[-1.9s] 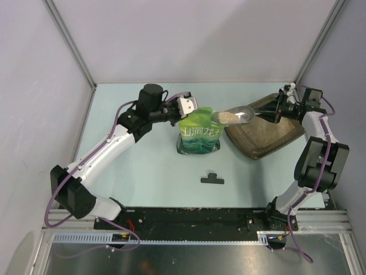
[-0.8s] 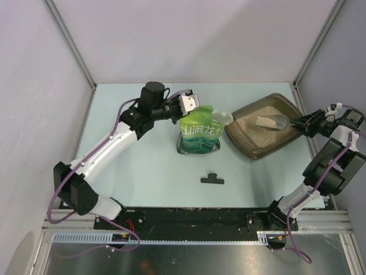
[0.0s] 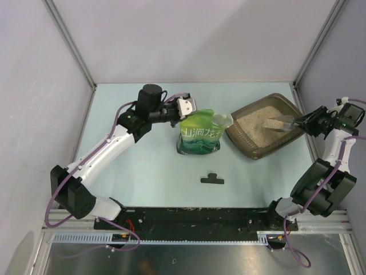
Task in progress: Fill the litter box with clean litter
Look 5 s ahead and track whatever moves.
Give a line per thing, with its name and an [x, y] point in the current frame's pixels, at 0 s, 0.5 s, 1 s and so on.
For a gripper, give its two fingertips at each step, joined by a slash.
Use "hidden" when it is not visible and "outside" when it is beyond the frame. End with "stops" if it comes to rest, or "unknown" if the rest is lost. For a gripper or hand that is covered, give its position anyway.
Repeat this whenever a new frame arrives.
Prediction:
metal scoop: [280, 124] [290, 114] [293, 103] [264, 89] [229, 108] [226, 119] [226, 124] [221, 125] [221, 122] [218, 128] [215, 132]
robot's left gripper: [195, 113]/[195, 113] [194, 115]/[194, 115] [194, 116]/[194, 116] [194, 116]/[194, 116] [193, 117]/[193, 117] [193, 118]/[193, 118] [193, 120]/[193, 120] [193, 120]/[193, 120] [193, 120]/[193, 120] [195, 121]/[195, 121] [198, 119]/[198, 119]
robot's right gripper: [296, 120]/[298, 123] [305, 111]/[308, 114] [305, 97]/[309, 99] [292, 90]/[297, 89] [241, 96]/[244, 93] [234, 109]/[236, 106] [233, 118]/[235, 114] [228, 118]/[230, 114] [225, 115]/[229, 114] [222, 120]/[226, 120] [216, 128]/[220, 128]

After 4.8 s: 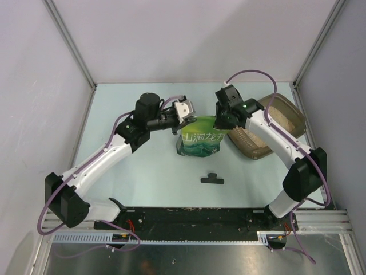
metal scoop: [216, 132] [211, 132] [215, 129] [222, 127] [226, 125] [229, 123] [232, 121] [234, 120] [236, 118] [244, 114] [262, 113]
robot's left gripper: [197, 120]/[197, 120] [201, 120]/[201, 120] [199, 119]/[199, 119] [196, 120]/[196, 120] [203, 112]/[205, 123] [206, 123]/[206, 123] [204, 122]/[204, 122] [203, 120]/[203, 120] [202, 119]/[202, 119] stops
robot's right gripper: [216, 127]/[221, 128] [212, 129]/[216, 130] [220, 124]/[222, 126] [231, 118]/[233, 120] [236, 117]/[238, 119] [241, 114]/[242, 117] [246, 114]/[246, 116] [249, 112]/[249, 115] [251, 110]/[251, 113] [260, 107]/[260, 110] [279, 108]/[279, 111]

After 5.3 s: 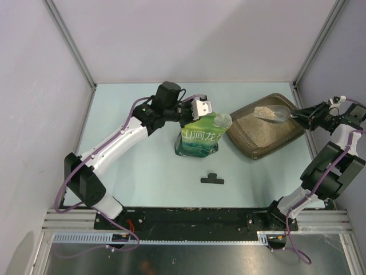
metal scoop: [274, 114] [284, 118] [290, 116] [288, 118] [286, 120] [268, 116] [246, 118] [224, 120] [217, 125] [213, 130] [207, 131]
robot's right gripper: [291, 111]/[291, 114] [303, 114]/[304, 117] [303, 114]/[304, 117] [291, 114]/[293, 117] [294, 123]/[298, 125] [261, 92]/[265, 91] [241, 104]/[244, 102] [223, 111]/[226, 109] [219, 118]/[223, 118] [211, 126]/[215, 126] [205, 128]/[208, 129]

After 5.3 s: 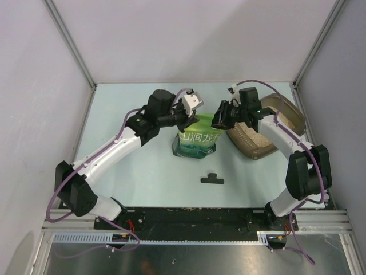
metal scoop: [205, 131] [213, 126] [222, 121] [227, 119] [229, 118] [232, 118] [235, 118] [244, 115] [266, 119] [284, 123] [296, 122]
robot's right gripper: [207, 124]/[210, 126] [222, 114]/[223, 117] [231, 115]/[232, 117] [239, 111]/[240, 113] [244, 109]/[245, 112] [248, 112]/[248, 115] [252, 110]/[252, 113] [261, 109]/[260, 112] [288, 115]/[288, 117] [303, 126]/[304, 129] [313, 125]/[315, 128]

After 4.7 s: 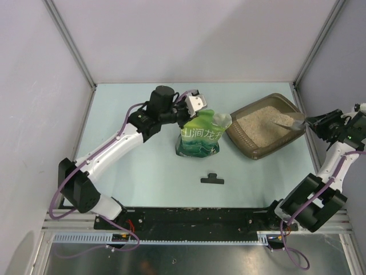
metal scoop: [290, 121] [301, 123] [287, 119] [281, 105] [262, 96] [238, 95] [228, 109] [220, 116] [223, 115] [223, 116] [221, 119]
robot's right gripper: [307, 119]/[309, 122] [317, 119]/[319, 123] [299, 114]/[302, 117] [298, 95]/[302, 97] [268, 89]/[273, 87] [251, 88]/[254, 86] [235, 104]/[237, 102] [225, 104]/[227, 102] [227, 106]/[230, 102] [230, 103]/[232, 99] [221, 115]/[223, 111]

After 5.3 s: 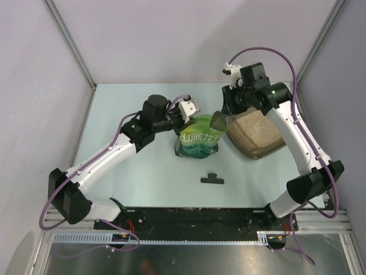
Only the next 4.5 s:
metal scoop: [221, 120] [219, 124] [210, 134] [203, 132] [216, 126] [221, 123] [225, 122] [229, 121] [233, 120] [236, 119]
robot's right gripper: [223, 112]/[227, 111] [218, 120]/[222, 120] [210, 131]/[214, 131] [208, 127]/[210, 128] [224, 118]/[226, 120] [235, 115]/[236, 117] [233, 114]/[235, 116] [238, 110]/[240, 112] [248, 112]/[248, 115] [252, 111]/[252, 114]

